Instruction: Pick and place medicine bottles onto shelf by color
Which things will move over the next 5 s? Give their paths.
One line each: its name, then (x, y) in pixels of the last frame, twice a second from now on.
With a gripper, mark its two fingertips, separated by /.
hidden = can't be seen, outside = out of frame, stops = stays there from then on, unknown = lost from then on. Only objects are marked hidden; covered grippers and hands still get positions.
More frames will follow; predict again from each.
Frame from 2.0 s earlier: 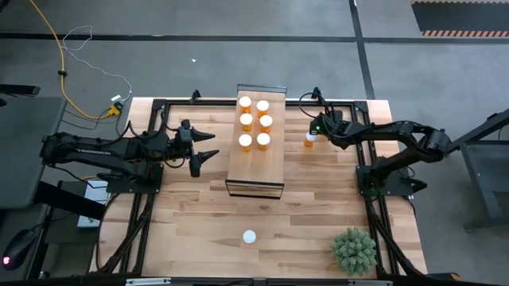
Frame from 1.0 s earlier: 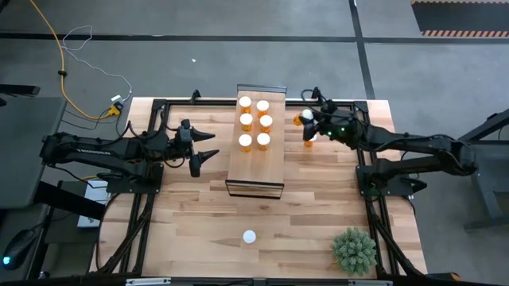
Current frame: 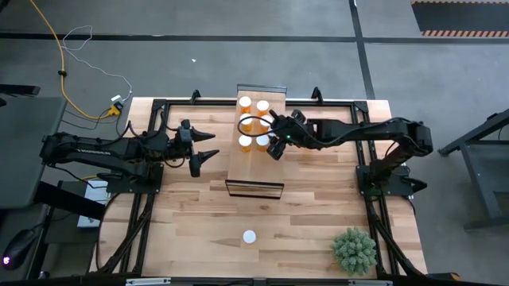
robot's left gripper: (216, 136)/(219, 150) (216, 136)/(219, 150) (216, 136)/(219, 150) (216, 136)/(219, 150) (216, 137)/(219, 151) (216, 136)/(219, 150) (213, 132)/(218, 145) (190, 138)/(201, 145) (172, 143)/(181, 154) (169, 141)/(173, 154) (170, 143)/(173, 155)
robot's right gripper: (270, 136)/(276, 128) (270, 136)/(276, 128) (269, 139)/(280, 125) (289, 136)/(302, 121) (303, 149)/(315, 136) (304, 142)/(310, 125) stops

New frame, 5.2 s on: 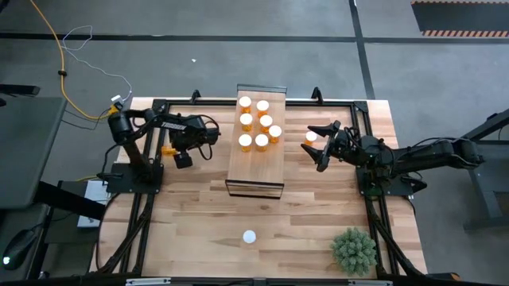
orange bottle with white cap: (171, 151) (171, 151) (171, 151) (171, 150) (176, 143) (192, 125) (208, 135) (225, 155) (230, 158) (235, 160) (239, 162)
robot's left gripper: (171, 144)/(173, 156) (171, 145)/(173, 157) (171, 146)/(172, 156) (169, 147)/(170, 155) (175, 142)/(176, 150) (191, 115)/(196, 123) (208, 134)/(210, 142) (230, 154)/(232, 163) (241, 157)/(242, 167) (241, 154)/(242, 168) (238, 146)/(240, 163)

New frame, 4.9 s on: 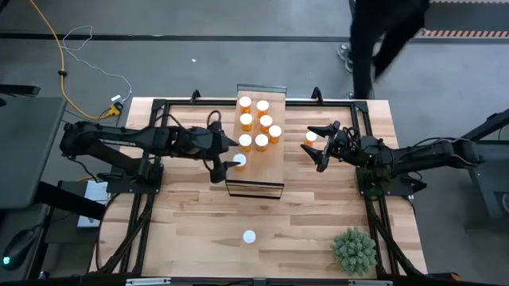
orange bottle with white cap: (310, 139) (310, 139) (310, 139) (310, 139) (310, 139) (310, 139) (308, 139) (295, 141) (282, 144) (268, 153) (266, 159)
robot's left gripper: (239, 146)/(240, 163) (226, 150)/(227, 167) (218, 147)/(220, 163) stops
robot's right gripper: (301, 144)/(307, 128) (308, 128)/(321, 120) (309, 131)/(323, 129) (303, 134)/(317, 133) (302, 138)/(316, 135) (305, 138)/(316, 136) (306, 137)/(314, 135) (303, 133)/(310, 129) (285, 148)/(290, 140) (264, 157)/(270, 148) (263, 163)/(269, 154)

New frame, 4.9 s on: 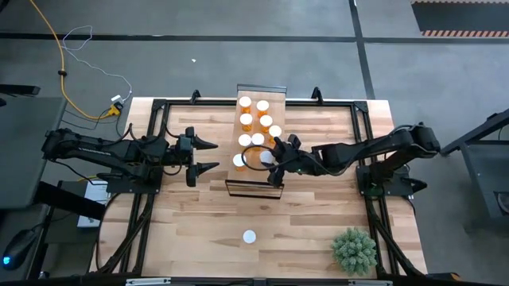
robot's left gripper: (218, 147)/(220, 163) (218, 147)/(220, 163) (218, 147)/(220, 163) (218, 147)/(219, 163) (218, 147)/(220, 163) (218, 147)/(220, 163) (223, 156)/(221, 173) (246, 202)/(238, 220) (256, 224)/(246, 239) (254, 231)/(244, 245) (254, 231)/(245, 245)
robot's right gripper: (263, 163)/(269, 154) (264, 164)/(269, 154) (261, 164)/(269, 149) (268, 168)/(276, 153) (288, 167)/(295, 151) (298, 169)/(299, 152) stops

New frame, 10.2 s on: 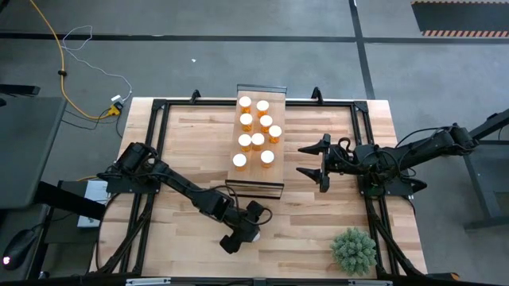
orange bottle with white cap: (253, 235) (247, 222) (247, 171) (256, 166) stops
robot's left gripper: (259, 232)/(252, 241) (252, 219)/(244, 230) (252, 160)/(251, 175) (260, 160)/(259, 173) (256, 161)/(256, 174) (256, 156)/(256, 173) (237, 135)/(238, 154) (205, 125)/(209, 141) (209, 137)/(211, 149) (204, 145)/(204, 145) (203, 156)/(203, 156)

